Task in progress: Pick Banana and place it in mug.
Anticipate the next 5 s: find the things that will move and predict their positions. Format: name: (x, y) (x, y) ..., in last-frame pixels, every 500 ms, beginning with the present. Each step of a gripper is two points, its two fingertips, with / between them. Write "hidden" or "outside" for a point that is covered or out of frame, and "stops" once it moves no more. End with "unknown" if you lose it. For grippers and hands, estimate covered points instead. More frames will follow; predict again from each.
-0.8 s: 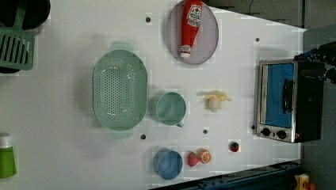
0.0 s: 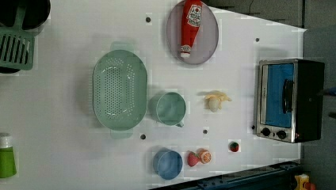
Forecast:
peeled yellow toy banana: (216, 100) (216, 100) (216, 100) (213, 96) (218, 92) (253, 86) (293, 79) (241, 95) (200, 101) (180, 103) (174, 105)
black robot gripper: (317, 94)/(322, 93) (267, 97)/(277, 101) (218, 100)/(232, 109) (204, 102)/(213, 110) (212, 101)/(216, 106) (244, 98)/(247, 103) (280, 96)/(283, 100) (228, 109)/(234, 114) (190, 113)/(196, 119) (172, 111)/(182, 121) (176, 109)/(192, 125)

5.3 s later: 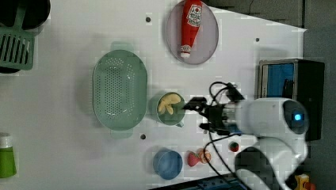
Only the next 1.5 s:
black robot gripper: (182, 108)/(199, 125) (238, 89)/(253, 111) (283, 94)/(293, 104) (316, 97)/(322, 98)

